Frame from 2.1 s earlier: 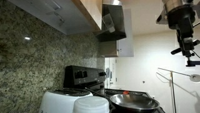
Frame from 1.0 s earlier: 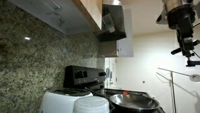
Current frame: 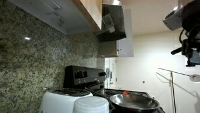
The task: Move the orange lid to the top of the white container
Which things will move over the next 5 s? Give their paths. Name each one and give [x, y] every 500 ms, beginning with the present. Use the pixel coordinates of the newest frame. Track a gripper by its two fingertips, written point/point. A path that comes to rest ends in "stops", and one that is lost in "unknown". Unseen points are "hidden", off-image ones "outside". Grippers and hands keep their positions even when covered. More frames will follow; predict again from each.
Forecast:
gripper: [193, 63]/outside [155, 45]/[170, 18] [154, 46]/[169, 20] [149, 65]/[156, 52] [154, 87]/[172, 85] [158, 100]/[193, 110] [153, 105]/outside [138, 100]/outside [137, 104]/outside outside outside

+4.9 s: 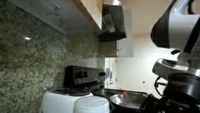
gripper: outside outside outside outside outside [116, 95]/outside [118, 105]/outside outside outside outside outside

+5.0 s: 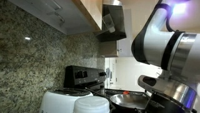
orange lid: hidden hidden hidden hidden hidden hidden [123, 107] [119, 96] [115, 84] [108, 65] [104, 48]
white container: [91, 106] [91, 106] [91, 106] [91, 106] [91, 106] [91, 106] [89, 106] [85, 106] [81, 105] [79, 105] [79, 105]
gripper: outside outside outside outside outside outside outside [115, 88]/[117, 91] [139, 98]/[143, 101] [123, 76]/[125, 79] [117, 61]/[118, 63]

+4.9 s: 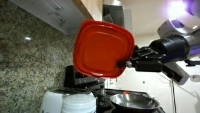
orange lid: [103, 49] [106, 43] [107, 52] [107, 54] [110, 51] [108, 53] [103, 38] [106, 30] [120, 25] [163, 0] [124, 1]
gripper: [117, 64]/[118, 66] [118, 57]/[119, 59] [119, 64]/[120, 66] [120, 65]/[122, 67] [124, 60]/[126, 61] [124, 64]/[126, 65] [132, 49]/[138, 47] [132, 46]/[137, 44] [147, 35]/[155, 29] outside outside

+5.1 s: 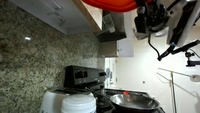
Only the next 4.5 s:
orange lid: [114, 1] [110, 15] [100, 36] [90, 57] [86, 74] [84, 88] [82, 92] [81, 91] [76, 92] [68, 97]
gripper: outside [131, 20]/[131, 15] [120, 44]/[119, 38] [108, 57]/[107, 53] [103, 74]/[103, 70] [102, 83]/[101, 79] [100, 88]/[99, 85] [96, 86]/[95, 83] [97, 87]/[94, 75] [98, 86]/[94, 65]

